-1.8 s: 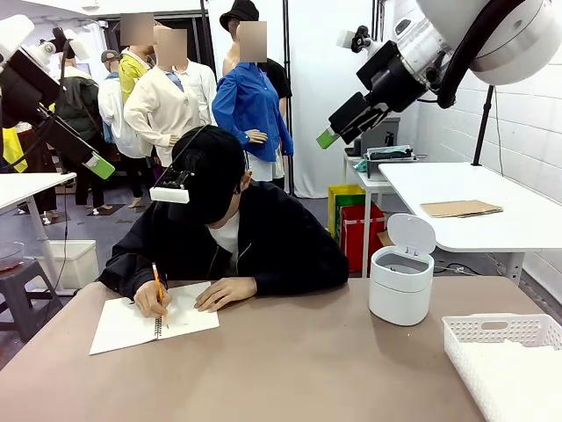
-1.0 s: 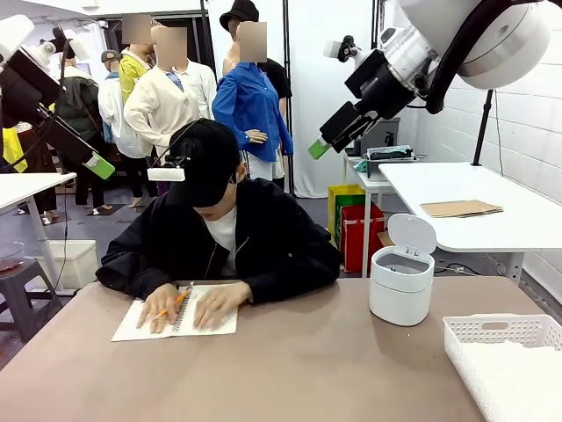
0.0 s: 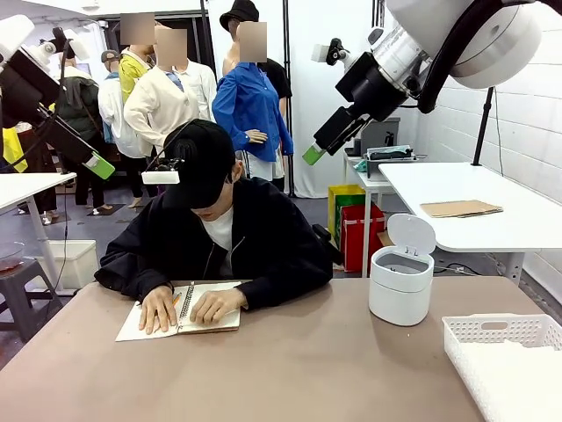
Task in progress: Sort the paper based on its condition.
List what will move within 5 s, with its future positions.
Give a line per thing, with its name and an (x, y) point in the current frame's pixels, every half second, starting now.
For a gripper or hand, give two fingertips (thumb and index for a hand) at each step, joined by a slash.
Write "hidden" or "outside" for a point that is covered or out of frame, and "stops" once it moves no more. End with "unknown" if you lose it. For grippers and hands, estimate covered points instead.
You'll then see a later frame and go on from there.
white paper sheet: (212, 305) (212, 293) (212, 281) (213, 280) (230, 283) (239, 279) (211, 274) (199, 275) (239, 264) (281, 247) (301, 241)
hand on the left: (172, 310)/(174, 324) (172, 310)/(174, 325) (172, 310)/(174, 325) (172, 310)/(174, 325) (173, 310)/(174, 325) (171, 305)/(169, 317) (168, 286)/(179, 294) (164, 275)/(183, 281) (161, 275)/(180, 281) (161, 276)/(180, 281) (165, 279)/(182, 282)
hand on the right: (197, 308)/(191, 320) (211, 294)/(204, 306) (225, 280)/(217, 293) (230, 277)/(223, 287) (238, 279)/(241, 288) (245, 276)/(246, 285) (234, 260)/(228, 279) (237, 257)/(221, 277) (265, 256)/(247, 271) (286, 248)/(273, 260) (296, 245)/(284, 254)

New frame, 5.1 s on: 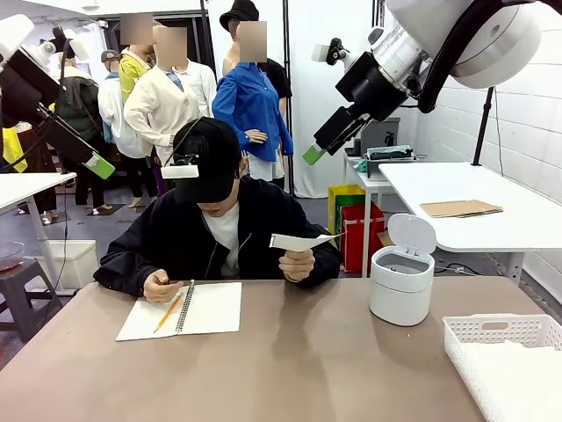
robot's right gripper: (327, 154)/(307, 161) (327, 154)/(307, 161) (327, 155)/(307, 161) (347, 180)/(322, 164) (368, 210)/(338, 183) (362, 237)/(332, 209) (364, 232)/(333, 203) (343, 255)/(316, 223) (334, 262)/(308, 228) (330, 269)/(303, 234) (323, 265)/(304, 241)

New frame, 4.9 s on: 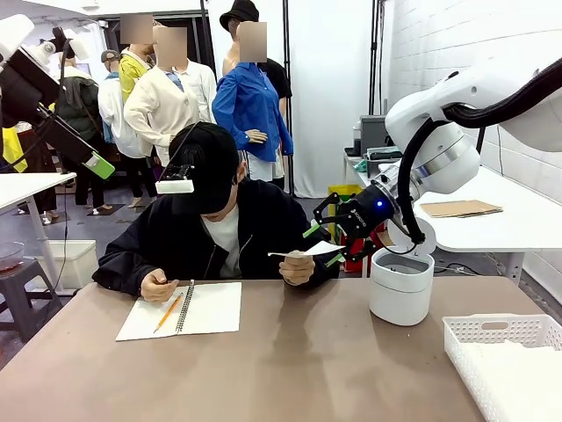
white spiral notebook: (183, 310) (183, 310) (183, 310) (183, 310) (183, 310) (176, 311) (165, 312) stops
orange pencil: (169, 312) (169, 312) (169, 312) (169, 312) (167, 312) (171, 303) (180, 289) (186, 286) (186, 287) (184, 287) (181, 287)
white paper sheet: (307, 250) (307, 251) (305, 256) (311, 255) (358, 243) (424, 247) (485, 263) (510, 271) (510, 275) (523, 298) (526, 321)
white paper sheet: (212, 309) (212, 309) (212, 309) (212, 309) (212, 309) (205, 308) (195, 306) stops
hand on the left: (162, 280)/(178, 282) (162, 280)/(178, 282) (162, 280)/(178, 282) (163, 283)/(175, 286) (166, 301)/(162, 308) (175, 305)/(168, 313) (188, 292)/(190, 301) (195, 288)/(200, 298) (195, 289)/(199, 300) (192, 290)/(194, 301) (189, 291)/(191, 301)
hand on the right: (296, 251)/(284, 259) (293, 251)/(284, 259) (292, 251)/(284, 264) (292, 251)/(282, 266) (257, 284)/(252, 298) (228, 307)/(229, 318) (220, 306)/(220, 317) stops
robot's right gripper: (325, 266)/(304, 239) (316, 260)/(309, 250) (313, 256)/(312, 256) (313, 253)/(313, 253) (354, 229)/(354, 229) (432, 229)/(432, 229) (500, 253)/(500, 253) (512, 273)/(511, 273) (509, 271)/(508, 270) (527, 304)/(526, 304) (538, 314)/(537, 314)

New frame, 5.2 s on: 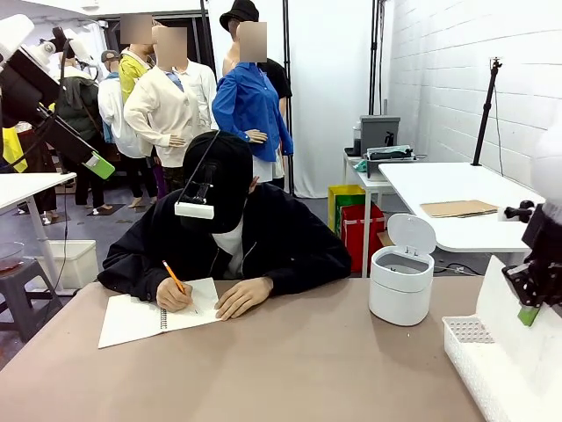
white spiral notebook: (161, 312) (161, 312) (161, 312) (161, 312) (161, 312) (161, 312) (161, 312) (161, 312) (183, 309) stops
orange pencil: (180, 287) (178, 287) (176, 287) (174, 286) (171, 286) (168, 285) (182, 281) (152, 288) (176, 298) (170, 316) (170, 316)
white paper sheet: (522, 327) (511, 354) (510, 359) (511, 360) (517, 360) (524, 375) stops
white paper sheet: (191, 305) (191, 305) (191, 305) (191, 305) (191, 305) (191, 305) (191, 305) (191, 305) (211, 309) stops
hand on the left: (188, 291)/(190, 301) (186, 292)/(188, 302) (184, 293)/(185, 302) (181, 294)/(182, 303) (179, 295)/(178, 304) (176, 295)/(174, 304) (190, 291)/(190, 301) (160, 297)/(157, 309) (180, 302)/(173, 313) (172, 312)/(169, 329) (177, 309)/(174, 326)
hand on the right: (216, 306)/(217, 316) (216, 306)/(217, 316) (216, 306)/(217, 316) (216, 306)/(217, 316) (216, 306)/(217, 316) (216, 306)/(217, 316) (216, 306)/(217, 316) (216, 306)/(217, 316) (227, 303)/(231, 329) (194, 311)/(194, 334) (196, 309)/(191, 322)
robot's right gripper: (530, 322)/(529, 322) (509, 345)/(508, 345) (504, 351)/(503, 351) (513, 351)/(502, 350) (556, 337)/(515, 335) outside/(524, 298) outside/(514, 285) outside/(514, 286) (471, 233)/(432, 244) (407, 195)/(379, 207) (374, 173)/(350, 185)

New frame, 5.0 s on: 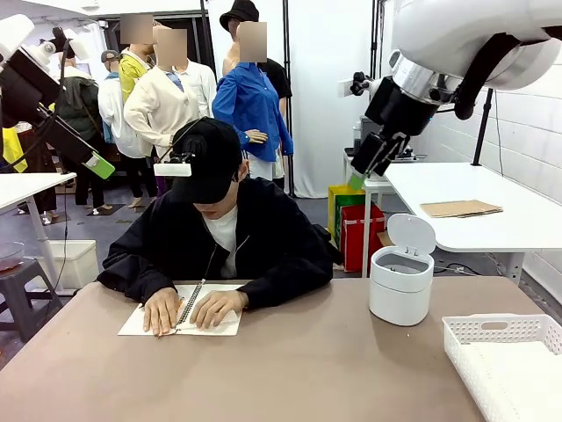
white paper sheet: (214, 309) (214, 300) (216, 305) (212, 300) (211, 293) (218, 292) (220, 300) (229, 292) (227, 295) (225, 293) (199, 281)
hand on the left: (177, 309)/(174, 326) (178, 308)/(175, 326) (178, 308)/(175, 326) (178, 308)/(175, 326) (178, 308)/(176, 326) (178, 308)/(176, 326) (179, 308)/(175, 326) (179, 309)/(175, 327) (180, 302)/(175, 320) (181, 291)/(175, 308) (170, 278)/(182, 289)
hand on the right: (196, 309)/(191, 322) (206, 302)/(200, 312) (215, 303)/(216, 315) (224, 296)/(219, 306) (229, 288)/(222, 302) (228, 287)/(226, 299) (234, 288)/(240, 297) (244, 286)/(249, 298) (242, 288)/(248, 299) (241, 288)/(246, 299) (234, 261)/(227, 286)
robot's right gripper: (374, 173)/(350, 185) (347, 155)/(320, 160) (342, 146)/(315, 150) (342, 145)/(313, 148) (342, 145)/(313, 148) (342, 145)/(313, 148) (342, 144)/(313, 148) (338, 141)/(308, 144) stops

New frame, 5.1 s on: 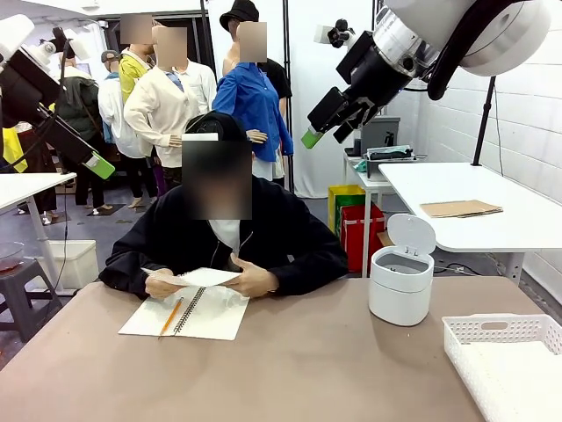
white paper sheet: (192, 278) (211, 274) (270, 264) (296, 263) (293, 263) (295, 264) (298, 265) (299, 266) stops
hand on the left: (167, 275)/(184, 285) (166, 276)/(185, 285) (174, 279)/(192, 285) stops
hand on the right: (232, 255)/(222, 283) (247, 268)/(232, 281) (280, 261)/(267, 278) (290, 259)/(275, 275) (290, 259)/(274, 275) (291, 260)/(275, 276) (292, 260)/(276, 277) (294, 261)/(277, 278) stops

